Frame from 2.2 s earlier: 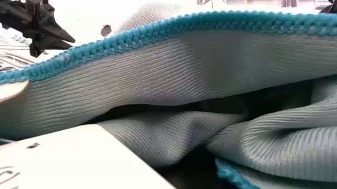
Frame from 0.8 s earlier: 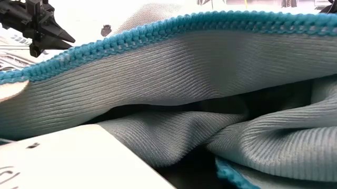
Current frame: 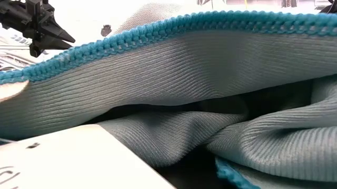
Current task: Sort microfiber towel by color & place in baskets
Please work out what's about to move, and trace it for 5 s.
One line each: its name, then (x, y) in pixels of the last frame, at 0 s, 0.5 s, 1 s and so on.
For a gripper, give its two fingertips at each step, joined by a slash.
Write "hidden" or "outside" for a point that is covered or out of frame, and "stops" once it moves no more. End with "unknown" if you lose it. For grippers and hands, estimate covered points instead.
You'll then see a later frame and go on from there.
robot's right gripper: (257, 68)/(256, 82) (257, 68)/(256, 82) (257, 68)/(256, 82) (257, 67)/(256, 82) (257, 67)/(256, 82) (256, 65)/(255, 80) (260, 26)/(255, 43) outside/(254, 2) (253, 8)/(242, 27) (315, 89)/(306, 95) (331, 136)/(330, 135)

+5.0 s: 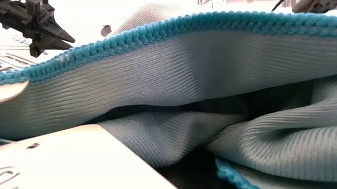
robot's right gripper: (331, 136)/(330, 135) (322, 148)/(323, 148) (274, 115)/(274, 115) (218, 37)/(218, 37) (221, 20)/(221, 20) (245, 49)/(245, 49) (253, 76)/(253, 76) (253, 79)/(255, 79) (248, 73)/(255, 74) (243, 53)/(249, 59) (242, 34)/(247, 45)

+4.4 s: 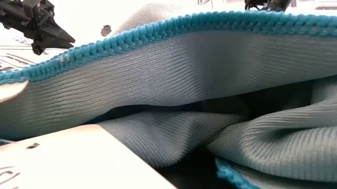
robot's left gripper: (75, 48)/(75, 42) (75, 47)/(76, 41) (85, 29)/(86, 22) (108, 15)/(109, 7) (141, 41)/(144, 37) (167, 69)/(170, 70) (169, 93)/(176, 95) (160, 115)/(164, 118) (174, 84)/(174, 84) (180, 49)/(180, 49) (177, 52)/(179, 52)
robot's right gripper: (243, 57)/(250, 63) (242, 38)/(247, 48) (246, 16)/(248, 32) (246, 0)/(246, 20) outside/(246, 17) outside/(247, 15) outside/(251, 12) outside/(250, 13) outside/(247, 14) outside/(246, 14) outside/(244, 12)

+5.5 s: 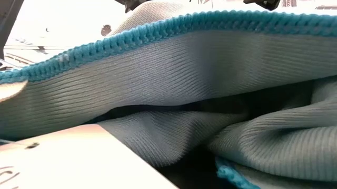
light blue microfiber towel: hidden hidden hidden hidden hidden hidden (130, 17) (96, 28) (88, 45) hidden hidden
robot's left gripper: (178, 53)/(180, 52) (179, 55)/(181, 53) (179, 102)/(181, 103) (180, 108)/(180, 108) (189, 49)/(189, 49) (169, 6)/(169, 6) outside (99, 8)/(99, 8) (98, 36)/(98, 36) (100, 63)/(100, 63) (95, 65)/(99, 67)
robot's right gripper: outside/(244, 12) outside/(244, 12) outside/(244, 11) outside/(244, 12) outside/(243, 13) outside/(241, 14) outside/(239, 12) outside/(237, 9) outside/(238, 8) outside/(239, 6) outside/(239, 6)

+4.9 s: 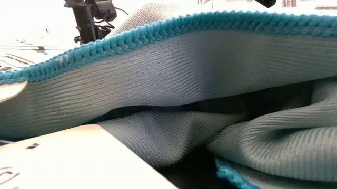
robot's left gripper: (96, 64)/(98, 66) (98, 67)/(103, 68) (107, 65)/(111, 61) (121, 22)/(119, 9) (119, 13)/outside (104, 29)/(93, 13) (103, 40)/(90, 28) (106, 40)/(93, 27) (107, 40)/(95, 28) (116, 39)/(106, 28) (124, 43)/(119, 35)
robot's right gripper: outside/(239, 6) outside/(239, 6) outside/(238, 6) outside/(235, 7) (217, 17)/(213, 33) (191, 69)/(189, 76) (169, 127)/(171, 124) (176, 153)/(177, 150) (187, 121)/(187, 121) (220, 39)/(221, 39) (253, 31)/(254, 31)

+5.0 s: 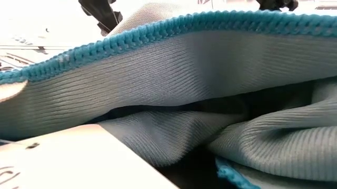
teal-edged ribbed towel with tags: (187, 97) (187, 97) (187, 97) (187, 97) (187, 97) (187, 97) (187, 97) (187, 97) (187, 97) (188, 101) (190, 106)
robot's left gripper: (124, 43)/(119, 35) (130, 44)/(126, 37) (133, 42)/(129, 34) (133, 42)/(130, 34) (131, 43)/(128, 35) (131, 40)/(127, 30) outside outside (182, 22)/outside (225, 106)/(253, 72) (244, 149)/(249, 147)
robot's right gripper: (253, 31)/(254, 31) (261, 49)/(261, 49) (257, 73)/(257, 73) (256, 86)/(258, 86) (253, 67)/(262, 68) (247, 15)/(250, 30) outside/(267, 10) outside/(279, 3) outside/(280, 3) outside/(278, 2) outside

